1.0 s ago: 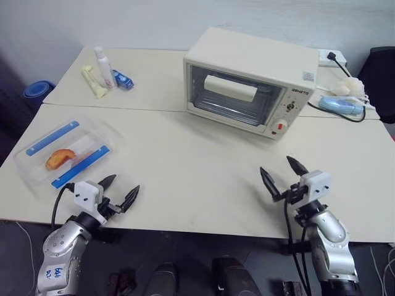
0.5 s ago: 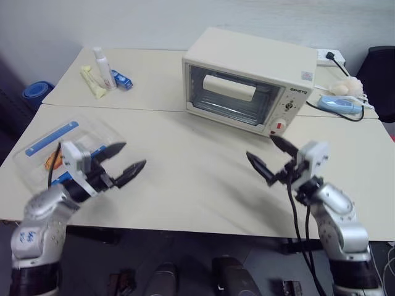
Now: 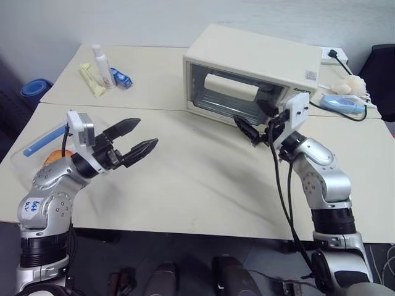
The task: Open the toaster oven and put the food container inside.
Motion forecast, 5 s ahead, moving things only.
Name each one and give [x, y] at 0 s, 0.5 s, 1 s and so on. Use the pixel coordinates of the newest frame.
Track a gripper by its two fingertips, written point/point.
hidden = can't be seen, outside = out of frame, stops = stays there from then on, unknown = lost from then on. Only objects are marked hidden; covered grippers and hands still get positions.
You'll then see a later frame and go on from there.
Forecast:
glass toaster oven door with white handle: [233, 99] [224, 110] [217, 119] [218, 125] [215, 141] [213, 142] [220, 144] [218, 143] stops
clear food container with blue latches: [64, 155] [64, 155] [64, 155] [64, 155] [64, 155] [64, 155] [73, 151] [70, 153] [67, 155] [80, 145] [204, 129]
left gripper: [141, 119]/[159, 139] [151, 100]/[162, 111] [168, 78]/[170, 80] [186, 101]/[188, 103] [186, 128]/[188, 129] [176, 127]/[181, 132] [32, 180]/[34, 184] [34, 177]/[36, 182] [35, 173]/[37, 179] [50, 152]/[49, 160] [166, 114]/[166, 117]
right gripper: [233, 115]/[257, 101] [223, 139]/[244, 120] [213, 159]/[233, 136] [220, 176]/[236, 151] [262, 196]/[285, 173] [262, 181]/[285, 157] [225, 177]/[238, 144] [225, 181]/[239, 148] [225, 184]/[240, 152] [231, 186]/[246, 155] [254, 192]/[276, 167]

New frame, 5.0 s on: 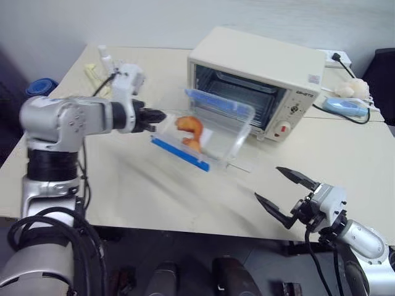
glass toaster oven door with white handle: [216, 143] [216, 143] [216, 143] [221, 144] [216, 143] [216, 143] [212, 141] [211, 141] [210, 140] [221, 110] [231, 97]
clear food container with blue latches: [204, 129] [226, 123] [223, 124] [226, 125] [225, 120] [234, 101] [232, 95] stops
left gripper: [166, 114]/[166, 117] [196, 113]/[195, 117] [203, 104]/[202, 109] [159, 142]/[162, 149] [189, 131]/[191, 134] [197, 109]/[200, 112] [197, 97]/[199, 101] [166, 117]/[168, 124] [149, 127]/[151, 157] [133, 97]/[148, 115] [128, 133]/[141, 155]
right gripper: [254, 192]/[276, 167] [257, 193]/[285, 171] [259, 188]/[288, 166] [235, 181]/[238, 177] [224, 150]/[226, 147] [235, 120]/[238, 117] [235, 112]/[238, 110] [247, 130]/[250, 128] [252, 163]/[254, 160] [254, 127]/[257, 125] [267, 138]/[276, 125]

